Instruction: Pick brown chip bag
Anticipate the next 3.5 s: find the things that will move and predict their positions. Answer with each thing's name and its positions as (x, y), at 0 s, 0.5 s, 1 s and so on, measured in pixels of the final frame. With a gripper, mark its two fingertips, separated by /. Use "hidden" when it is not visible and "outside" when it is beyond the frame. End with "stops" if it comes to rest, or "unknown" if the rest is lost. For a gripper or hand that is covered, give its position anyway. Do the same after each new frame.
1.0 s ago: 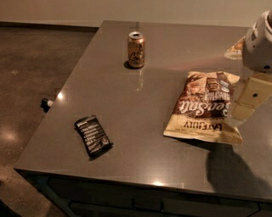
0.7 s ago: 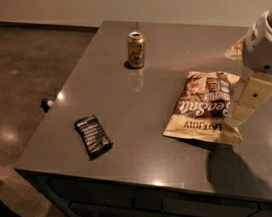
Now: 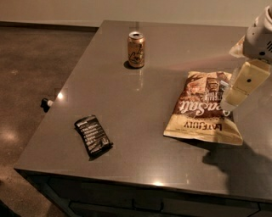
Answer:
brown chip bag: (206, 108) (206, 108) (206, 108) (206, 108) (206, 108) (206, 105) (210, 97) (219, 81)
robot gripper: (225, 108)/(231, 53) (213, 99)/(234, 65) (204, 100)/(233, 84) (200, 105)/(233, 88) (195, 110)/(235, 93) (200, 110)/(228, 99) (210, 102)/(219, 98) (217, 84)/(226, 80)

